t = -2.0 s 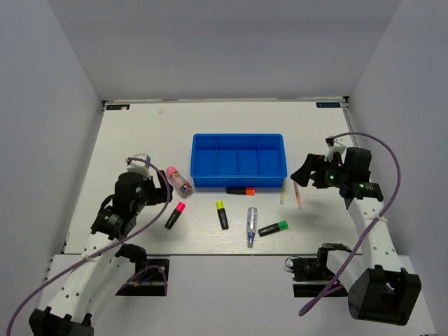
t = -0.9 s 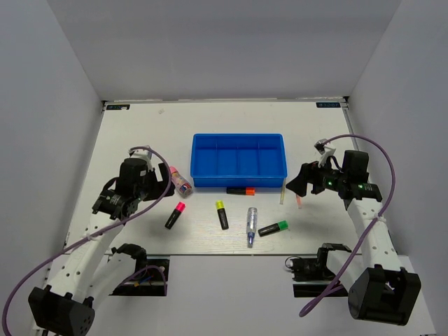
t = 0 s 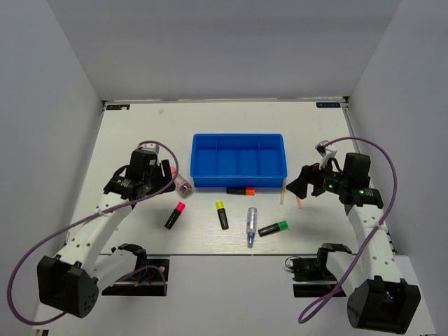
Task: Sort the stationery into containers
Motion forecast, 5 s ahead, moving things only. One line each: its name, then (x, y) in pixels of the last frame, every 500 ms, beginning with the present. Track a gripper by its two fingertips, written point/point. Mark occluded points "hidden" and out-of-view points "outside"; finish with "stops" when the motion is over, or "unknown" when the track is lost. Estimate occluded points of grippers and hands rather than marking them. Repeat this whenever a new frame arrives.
clear tube with pink cap: (179, 181) (179, 181) (179, 181) (179, 181) (178, 182) (177, 181) (172, 162) (194, 141) (202, 141) (205, 146) (203, 153)
robot's left gripper: (157, 188)/(174, 185) (159, 181)/(175, 173) (162, 178)/(174, 165) (164, 183)/(176, 170) (167, 184)/(177, 172) (168, 179)/(176, 172) (157, 156)/(167, 149) (187, 128)/(198, 124) (199, 128)/(210, 128) (199, 133)/(211, 134) (195, 132)/(214, 134)

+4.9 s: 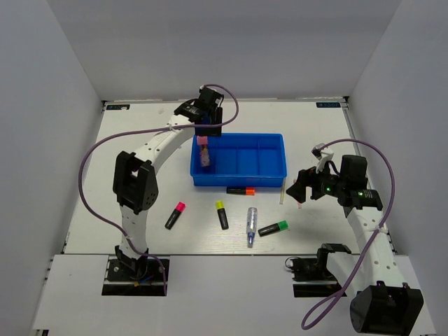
robot's left gripper: (197, 132)/(214, 134) (172, 159)/(192, 161) (169, 188)/(187, 192) (168, 192)/(187, 196) (167, 195)/(187, 199) (168, 194)/(187, 198) (167, 194)/(187, 198) (169, 198)/(184, 202) (173, 203)/(185, 207) (174, 206)/(182, 209) (174, 208)/(180, 209)
robot's right gripper: (287, 190)/(303, 182) (289, 190)/(306, 183) (293, 190)/(301, 187) (295, 189)/(312, 184) (304, 188)/(321, 186) (304, 183)/(323, 183) (304, 184)/(323, 183) (310, 181)/(314, 181) (301, 180)/(313, 179) (302, 180)/(314, 178) (300, 179)/(318, 177)

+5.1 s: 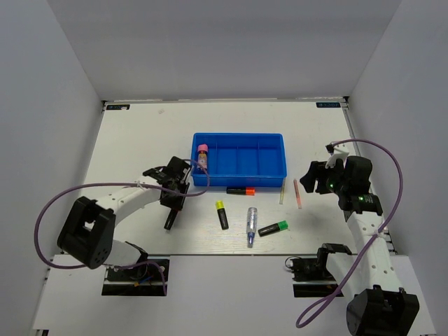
pink-capped black highlighter: (172, 216) (198, 166) (228, 152) (224, 164) hidden (223, 165) stops
yellow-capped black highlighter: (222, 215) (222, 215) (222, 215) (222, 215) (222, 215) (222, 215) (222, 215) (222, 215) (224, 217) (236, 204) (232, 150)
robot's left gripper: (173, 207)/(180, 209) (198, 156)/(204, 157) (227, 143)/(233, 144) (224, 144)/(238, 145) (229, 179)/(237, 181) (206, 202)/(222, 202) (216, 206)/(230, 205) (214, 212)/(227, 210) (216, 211)/(223, 210) (234, 196)/(241, 195) (229, 146)/(236, 145)
robot's right gripper: (302, 179)/(317, 177) (300, 180)/(311, 178) (304, 181)/(305, 180) (299, 182)/(310, 179) (293, 189)/(306, 182) (289, 194)/(300, 185) (289, 194)/(300, 185) (289, 194)/(300, 185) (289, 194)/(300, 185) (293, 191)/(297, 188) (292, 192)/(299, 187)

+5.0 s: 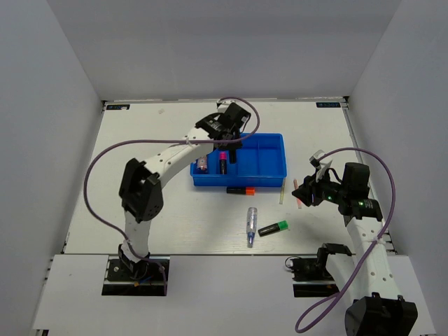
yellow-capped black highlighter: (232, 149) (230, 166) stops
robot's left gripper: (229, 147)/(236, 146) (221, 153)/(233, 152) (224, 163)/(231, 164) (158, 192)/(182, 192) (145, 204)/(169, 203) (143, 204)/(167, 204) (142, 205)/(167, 205) (142, 206)/(167, 206) stops
robot's right gripper: (292, 192)/(299, 187) (292, 192)/(299, 186) (291, 193)/(295, 188) (278, 210)/(276, 193) (265, 213)/(263, 201) (251, 207)/(254, 195) (251, 192)/(251, 192) (248, 195)/(248, 195) (246, 190)/(246, 190) stops

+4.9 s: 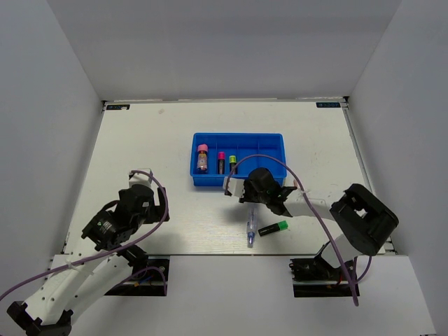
orange-capped black highlighter: hidden hidden (235, 200) (235, 200) (235, 200) (235, 200) (235, 200) (235, 201) (232, 188) (229, 171) (226, 155)
robot's left gripper: (142, 209)/(166, 208) (144, 210)/(168, 209) (148, 214)/(171, 212) (168, 211)/(187, 208) (218, 195)/(229, 196) (225, 202)/(239, 200) (228, 202)/(241, 201) (231, 203)/(238, 202) (237, 178)/(244, 178) (223, 139)/(230, 138) (220, 155)/(230, 154)
robot's right gripper: (247, 187)/(247, 187) (245, 188)/(245, 188) (242, 198)/(242, 198) (240, 200)/(240, 200) (269, 159)/(269, 159) (298, 173)/(300, 172) (299, 174)/(301, 173) (295, 175)/(305, 171) (299, 174)/(299, 174) (291, 181)/(293, 179) (282, 190)/(298, 177)

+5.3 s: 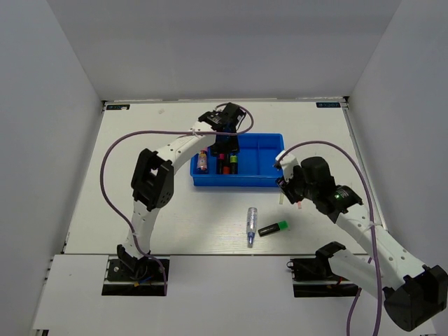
green-capped black highlighter: (273, 228) (273, 228) (273, 228) (273, 229) (263, 206) (234, 156) (233, 143) (232, 151) (228, 160) stops
robot's left gripper: (220, 156)/(233, 154) (182, 175)/(206, 178) (148, 204)/(172, 205) (148, 212)/(172, 213) (148, 212)/(172, 213) (151, 215)/(174, 213) (155, 217)/(178, 214) (159, 217)/(181, 215) (169, 218)/(190, 217) (208, 203)/(215, 204) (231, 206)/(250, 209)
robot's right gripper: (282, 191)/(289, 183) (278, 234)/(275, 218) (277, 236)/(273, 222) (275, 232)/(273, 226) (269, 207)/(268, 200) (225, 157)/(230, 155) (233, 150)/(239, 149) (230, 155)/(236, 154) (224, 157)/(236, 155) (265, 158)/(275, 155) (305, 186)/(305, 186)

